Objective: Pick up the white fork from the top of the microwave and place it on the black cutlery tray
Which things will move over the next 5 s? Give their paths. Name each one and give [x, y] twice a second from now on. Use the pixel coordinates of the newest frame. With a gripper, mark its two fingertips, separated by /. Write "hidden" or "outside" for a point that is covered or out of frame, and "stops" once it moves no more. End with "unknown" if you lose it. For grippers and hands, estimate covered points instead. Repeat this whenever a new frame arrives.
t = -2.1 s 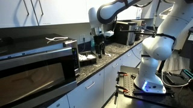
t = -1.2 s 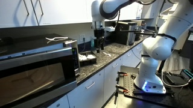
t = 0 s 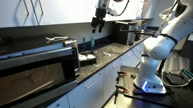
gripper: [99, 32]/[94, 33] [97, 33]/[91, 33] [86, 33]/[78, 34] [85, 29]/[81, 32] [84, 26]/[81, 30] [79, 27]/[79, 31] [69, 30]/[72, 35] [63, 31]/[65, 35] [60, 31]/[62, 35] [60, 34]/[62, 38] [60, 35]/[61, 38]

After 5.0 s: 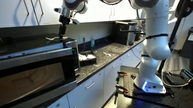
white plastic fork: [56, 38] [56, 38] [56, 38] [56, 38] [57, 35] [62, 30] [71, 28] [83, 31] [96, 35] [100, 36] [97, 38]
gripper: [60, 35]/[61, 38] [60, 36]/[61, 38] [59, 37]/[60, 39] [59, 38]/[59, 38] [59, 36]/[59, 36] [64, 29]/[64, 30] [72, 27]/[72, 27] [84, 32]/[84, 32] [98, 35]/[97, 36] [101, 36]/[101, 37] [100, 37]/[100, 38]

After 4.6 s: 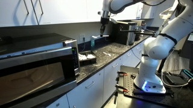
white plastic fork: [100, 36] [96, 39] [92, 41] [89, 43] [88, 44] [87, 47] [87, 51] [88, 53] [86, 54] [85, 55] [84, 57]
gripper: [101, 36]/[101, 37] [99, 38]/[98, 38] [93, 41]/[92, 41] [90, 43]/[89, 43] [89, 43]/[89, 43] [88, 47]/[88, 47] [88, 51]/[88, 51] [89, 53]/[89, 54] [88, 55]/[87, 55] [86, 55]/[85, 55] [86, 57]/[84, 58]

